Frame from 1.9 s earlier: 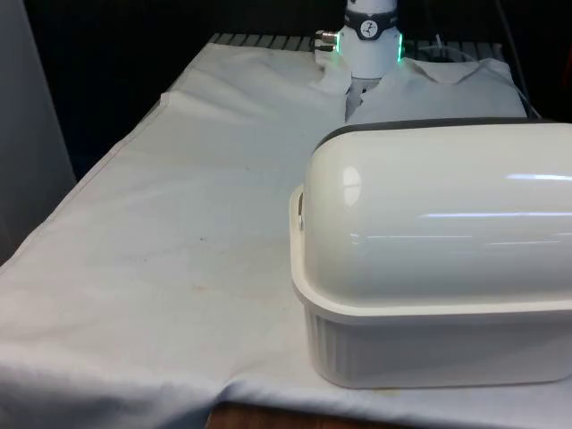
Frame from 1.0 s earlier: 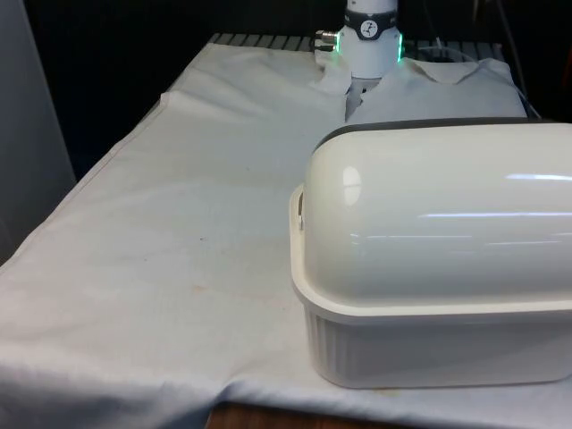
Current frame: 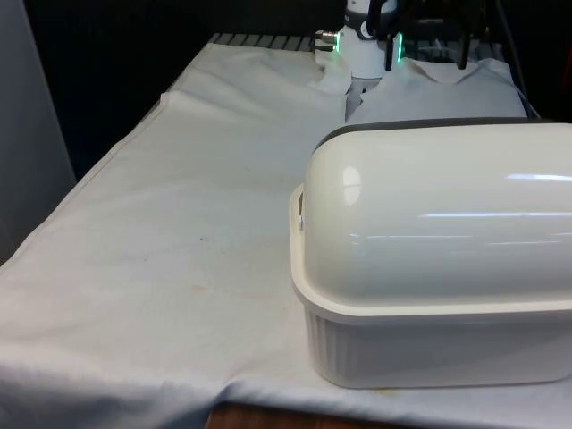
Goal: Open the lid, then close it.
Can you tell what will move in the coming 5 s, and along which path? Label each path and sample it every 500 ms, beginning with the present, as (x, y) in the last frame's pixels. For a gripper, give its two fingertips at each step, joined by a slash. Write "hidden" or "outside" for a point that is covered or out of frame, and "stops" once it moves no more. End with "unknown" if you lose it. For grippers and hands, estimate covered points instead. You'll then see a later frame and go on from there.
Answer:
black two-finger gripper: (388, 70)/(461, 68) (385, 96)/(457, 94) (382, 119)/(452, 117) (378, 134)/(448, 131) (379, 149)/(444, 146) (392, 158)/(427, 156) (408, 158)/(428, 157) (421, 159)/(428, 159) (421, 161)/(428, 161) (425, 150)/(432, 150) (439, 139)/(446, 139)

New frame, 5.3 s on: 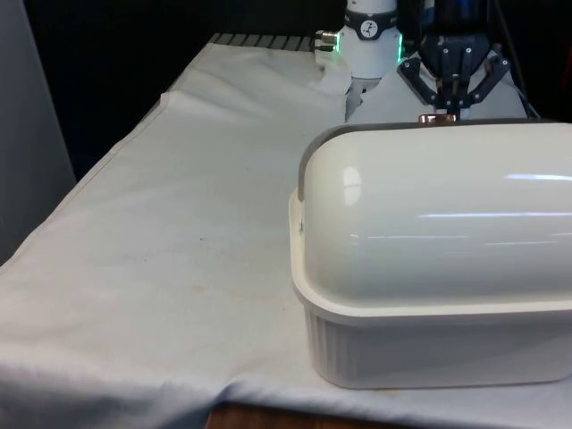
dark translucent lid with copper handle: (436, 150) (441, 153) (447, 158) stops
black two-finger gripper: (449, 133)/(456, 133) (458, 124)/(466, 124) (466, 113)/(475, 113) (476, 82)/(485, 82) (491, 41)/(500, 41) outside (492, 4)/(503, 4) outside outside (455, 37)/(549, 39) (472, 60)/(524, 61)

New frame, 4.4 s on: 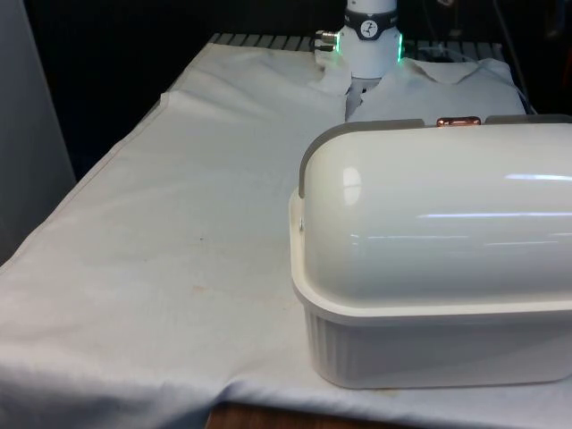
dark translucent lid with copper handle: (449, 159) (449, 159) (449, 159) (449, 159) (449, 159) (448, 158) (443, 154) (438, 152) (435, 150) stops
black two-finger gripper: (452, 32)/(554, 34) (468, 56)/(529, 57) (485, 79)/(504, 79) (476, 100)/(487, 100) (464, 120)/(474, 120) (459, 126)/(468, 126) (454, 118)/(462, 118) (449, 121)/(457, 121) (444, 122)/(451, 122) (440, 125)/(447, 125) (439, 124)/(445, 124)

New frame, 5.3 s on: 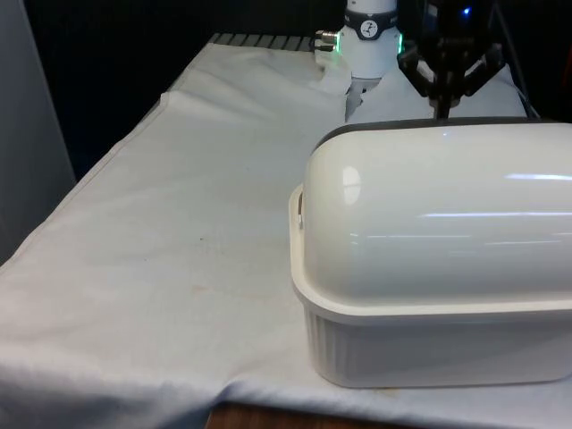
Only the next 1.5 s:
black two-finger gripper: (438, 123)/(444, 123) (438, 104)/(444, 104) (434, 92)/(450, 91) (413, 86)/(475, 83)

